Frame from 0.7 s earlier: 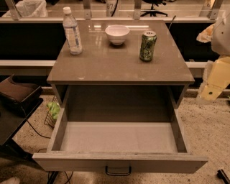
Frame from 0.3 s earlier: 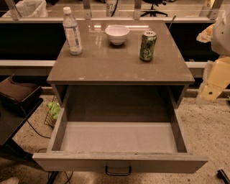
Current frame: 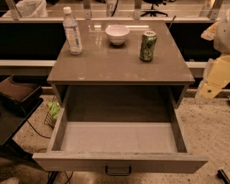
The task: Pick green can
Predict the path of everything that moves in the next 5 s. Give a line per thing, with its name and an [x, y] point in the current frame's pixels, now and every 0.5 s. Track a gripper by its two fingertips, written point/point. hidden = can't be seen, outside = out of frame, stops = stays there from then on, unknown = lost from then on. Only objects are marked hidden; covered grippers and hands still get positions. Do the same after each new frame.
green can: [148, 46] [148, 46] [148, 46] [148, 46] [148, 46] [148, 46] [148, 46] [147, 46] [145, 46] [143, 46] [141, 44]
robot gripper: [201, 100]/[202, 36] [196, 94]/[214, 36] [186, 98]/[214, 53] [174, 100]/[210, 68] [166, 92]/[205, 63] [156, 82]/[192, 55] [143, 68]/[175, 43] [134, 56]/[163, 34] [132, 48]/[154, 32] [131, 43]/[146, 31] [130, 40]/[143, 30]

